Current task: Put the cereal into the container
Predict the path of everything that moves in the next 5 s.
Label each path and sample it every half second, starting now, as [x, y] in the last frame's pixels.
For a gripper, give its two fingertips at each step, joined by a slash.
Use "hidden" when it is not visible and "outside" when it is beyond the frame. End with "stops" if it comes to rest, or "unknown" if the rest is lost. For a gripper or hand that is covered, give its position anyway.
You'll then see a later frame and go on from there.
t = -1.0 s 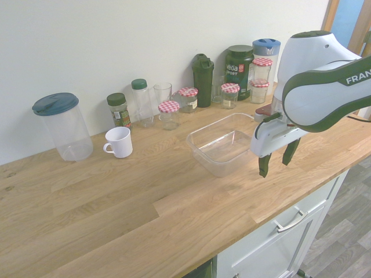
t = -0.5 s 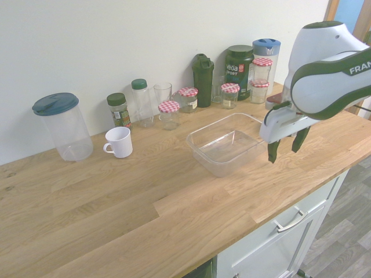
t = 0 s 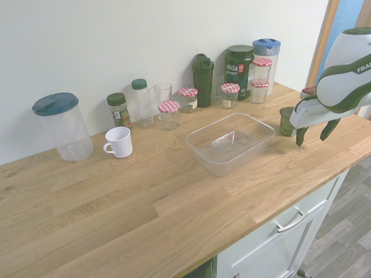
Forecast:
green cereal cup: [292, 122] [292, 122] [292, 122] [292, 122] [278, 120] [253, 118] [229, 119] [218, 136] [216, 140] stops
robot gripper: [299, 145]/[322, 140] [290, 142]/[313, 139] [285, 136]/[309, 132] [279, 130]/[305, 124] [264, 126]/[289, 119] [240, 125]/[264, 117] [217, 126]/[241, 117] [206, 143]/[229, 134] [204, 147]/[227, 138] [206, 150]/[229, 139] [217, 153]/[240, 143]

